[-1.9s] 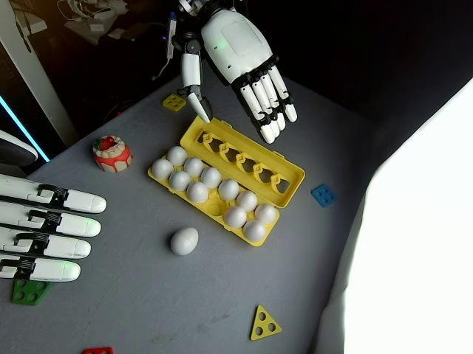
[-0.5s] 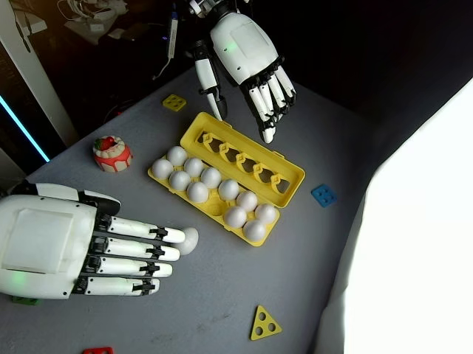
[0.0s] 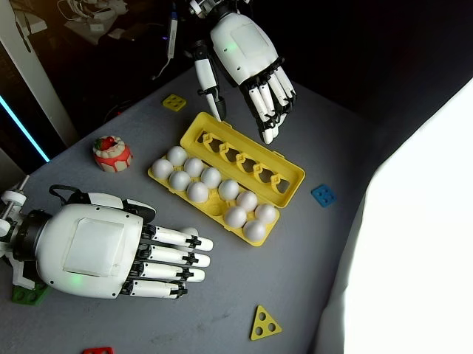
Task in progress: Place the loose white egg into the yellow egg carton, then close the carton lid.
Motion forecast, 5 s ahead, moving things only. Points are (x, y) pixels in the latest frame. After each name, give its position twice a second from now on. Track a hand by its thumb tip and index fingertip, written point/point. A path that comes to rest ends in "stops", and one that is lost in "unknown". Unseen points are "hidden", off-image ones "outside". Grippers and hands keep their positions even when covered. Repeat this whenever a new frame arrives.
white egg: (185, 241) (185, 241) (185, 241) (185, 241) (185, 241) (185, 241) (185, 241) (185, 241) (184, 241) (190, 223) (201, 189)
left robot hand: (155, 214)/(213, 246) (168, 215)/(222, 250) (179, 218)/(230, 253) (184, 221)/(230, 257) (181, 222)/(225, 255) (177, 227)/(221, 254) (177, 232)/(216, 251) (176, 235)/(210, 249) (175, 235)/(208, 248) (181, 217)/(213, 231) (192, 183)/(223, 199)

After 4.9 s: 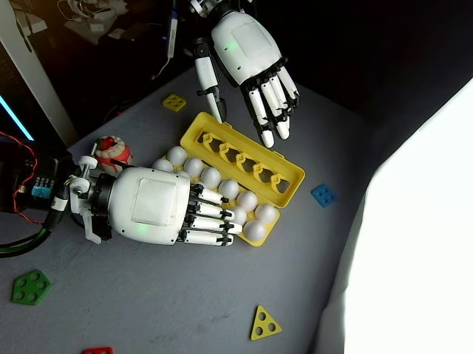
white egg: (199, 191) (209, 183) (220, 179) (222, 185) (223, 187) (222, 188) (217, 203) stops
left robot hand: (190, 184)/(221, 201) (201, 176)/(231, 191) (212, 170)/(242, 187) (214, 175)/(242, 193) (216, 176)/(243, 195) (218, 173)/(245, 192) (220, 171)/(256, 193) (215, 169)/(265, 200) (185, 185)/(239, 228) (138, 199)/(193, 251) (95, 218)/(153, 279)
right robot hand: (222, 123)/(270, 147) (220, 124)/(270, 147) (221, 123)/(271, 147) (221, 124)/(272, 147) (220, 124)/(272, 147) (221, 123)/(271, 147) (222, 123)/(271, 146) (222, 123)/(273, 147) (241, 122)/(285, 143) (253, 121)/(285, 138) (251, 126)/(276, 140)

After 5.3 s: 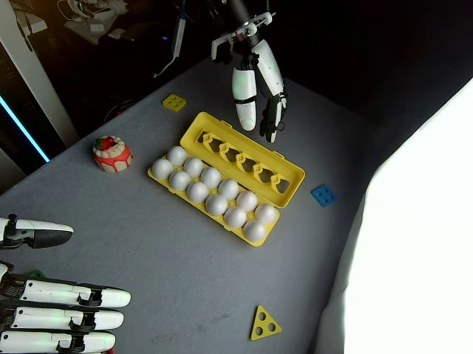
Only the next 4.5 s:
white egg: (217, 204) (217, 204) (217, 204) (214, 207) (207, 213) (203, 216) stops
yellow egg carton: (226, 179) (226, 179) (226, 179) (225, 181) (224, 187) (220, 191) (214, 196) (210, 201) (208, 203) (207, 203)
left robot hand: (73, 232)/(131, 298) (81, 220)/(139, 280) (82, 215)/(141, 275) (83, 210)/(143, 270) (83, 208)/(143, 266) (83, 207)/(143, 264) (83, 205)/(144, 261) (84, 203)/(145, 257) (85, 200)/(146, 255) (86, 198)/(146, 254)
right robot hand: (248, 130)/(271, 142) (246, 139)/(268, 150) (243, 140)/(263, 149) (240, 142)/(261, 151) (238, 144)/(262, 157) (224, 142)/(253, 162) (192, 141)/(228, 165) (158, 143)/(199, 169) (145, 144)/(189, 173) (144, 145)/(191, 175)

